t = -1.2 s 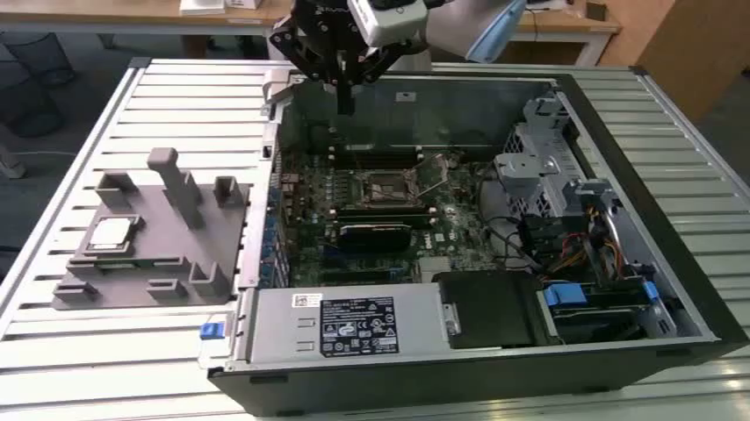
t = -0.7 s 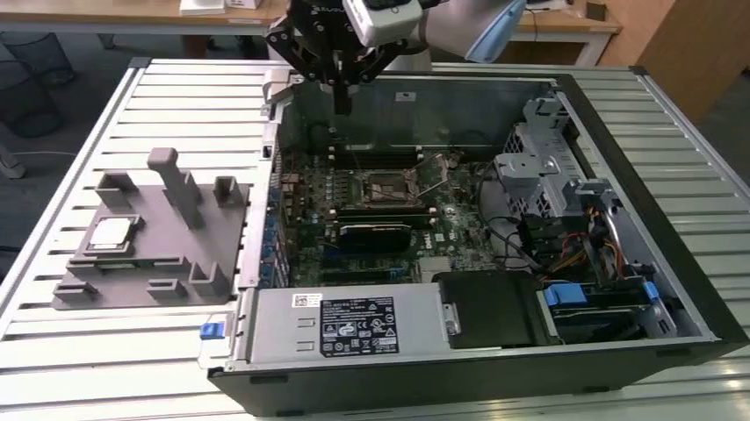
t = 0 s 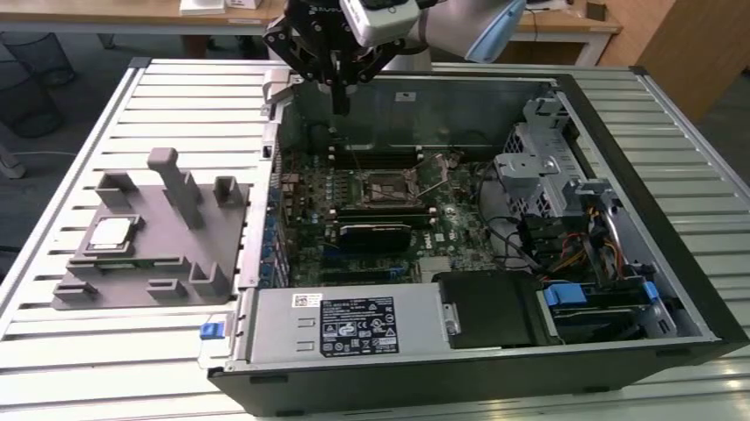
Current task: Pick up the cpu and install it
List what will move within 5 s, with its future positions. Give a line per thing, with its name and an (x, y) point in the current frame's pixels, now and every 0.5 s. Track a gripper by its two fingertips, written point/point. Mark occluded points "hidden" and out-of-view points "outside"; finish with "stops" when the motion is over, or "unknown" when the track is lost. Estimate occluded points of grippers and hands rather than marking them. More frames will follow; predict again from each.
gripper: (341, 119)/(340, 119) (339, 119)/(339, 119) (338, 119)/(337, 119) (336, 119)/(336, 119) (335, 119)/(334, 119) (333, 119)/(333, 119) (331, 119)/(331, 119) (327, 119)/(326, 119) (322, 119)/(322, 119) stops

